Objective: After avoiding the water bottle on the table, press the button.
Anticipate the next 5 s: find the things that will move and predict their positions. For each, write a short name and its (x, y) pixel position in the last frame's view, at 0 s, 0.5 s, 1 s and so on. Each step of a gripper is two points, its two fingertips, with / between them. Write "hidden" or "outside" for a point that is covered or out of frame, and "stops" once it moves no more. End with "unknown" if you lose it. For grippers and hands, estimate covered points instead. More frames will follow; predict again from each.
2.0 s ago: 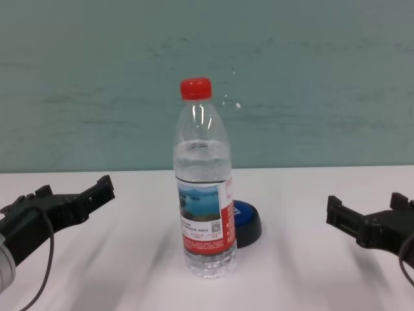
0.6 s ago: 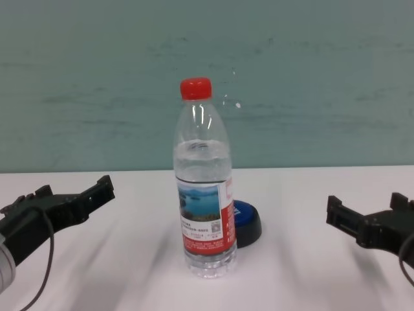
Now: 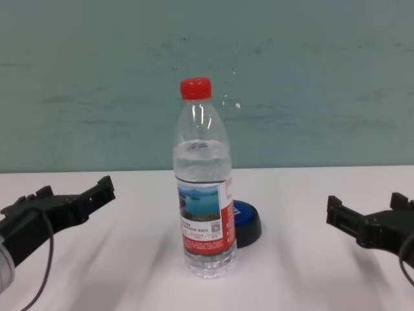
robot's left gripper: (33, 178)/(92, 183) (29, 179)/(89, 185) (21, 177)/(82, 184) (19, 178)/(82, 189) (31, 184)/(93, 199) (50, 185)/(112, 202) (68, 182)/(130, 200) (75, 181)/(137, 198) (82, 183)/(144, 200) (89, 187)/(151, 206) (96, 193)/(157, 213)

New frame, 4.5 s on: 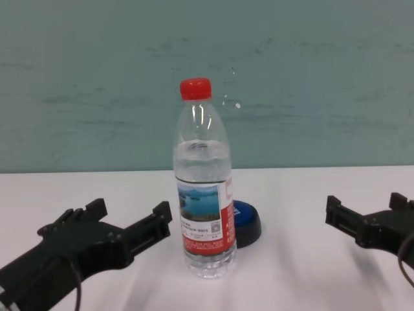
robot's left gripper: (90, 188)/(152, 207) (97, 194)/(158, 214) (104, 194)/(165, 214) (112, 192)/(173, 213) (116, 191)/(177, 211) (117, 193)/(177, 212) (109, 194)/(170, 212) (88, 190)/(149, 205) (74, 188)/(135, 202) (66, 183)/(127, 196) (61, 176)/(120, 188)

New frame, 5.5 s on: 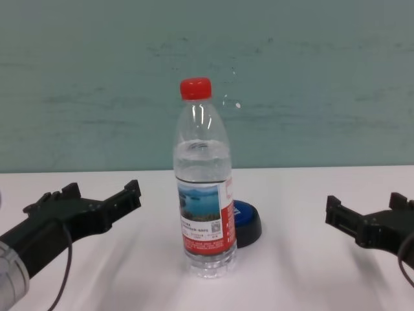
robot's left gripper: (63, 172)/(121, 184) (69, 167)/(126, 180) (73, 163)/(128, 175) (77, 155)/(132, 168) (84, 151)/(137, 164) (92, 149)/(143, 163) (97, 145)/(147, 160) stops

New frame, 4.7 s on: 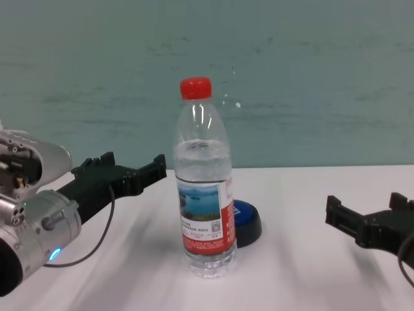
robot's left gripper: (100, 143)/(149, 158) (95, 144)/(145, 158) (82, 145)/(132, 158) (61, 149)/(112, 161) (37, 156)/(90, 166) (13, 165)/(70, 173) (3, 178)/(63, 186) (20, 184)/(80, 194) (42, 184)/(103, 197) (51, 184)/(111, 198) (51, 184)/(112, 197)
robot's right gripper: (328, 191)/(388, 190) (328, 191)/(388, 190) (328, 191)/(388, 190) (328, 191)/(388, 190) (328, 191)/(388, 190) (328, 191)/(388, 190) (328, 191)/(388, 190) (328, 191)/(388, 190) (328, 191)/(388, 190) (326, 191)/(386, 190) (321, 188)/(379, 185)

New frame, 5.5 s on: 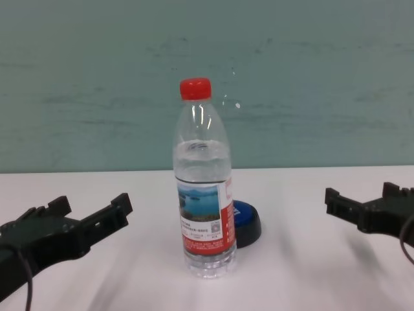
robot's right gripper: (324, 180)/(379, 177) (321, 168)/(372, 163) (305, 158)/(353, 151) (287, 147)/(333, 140) (271, 148)/(314, 141) (255, 155)/(296, 148) (243, 163)/(284, 155) (237, 173)/(277, 165) (236, 182)/(276, 174) (238, 184)/(278, 177) (245, 166)/(285, 159)

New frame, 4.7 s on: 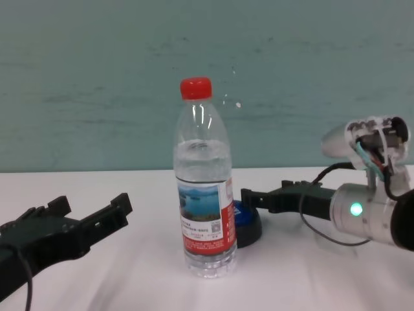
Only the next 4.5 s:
robot's right gripper: (240, 178)/(280, 171) (247, 159)/(288, 151) (249, 155)/(291, 147) (251, 153)/(292, 145) (252, 152)/(294, 145) (255, 155)/(298, 148) (264, 155)/(308, 148) (275, 156)/(321, 148) (284, 160)/(331, 152) (283, 167)/(333, 159)

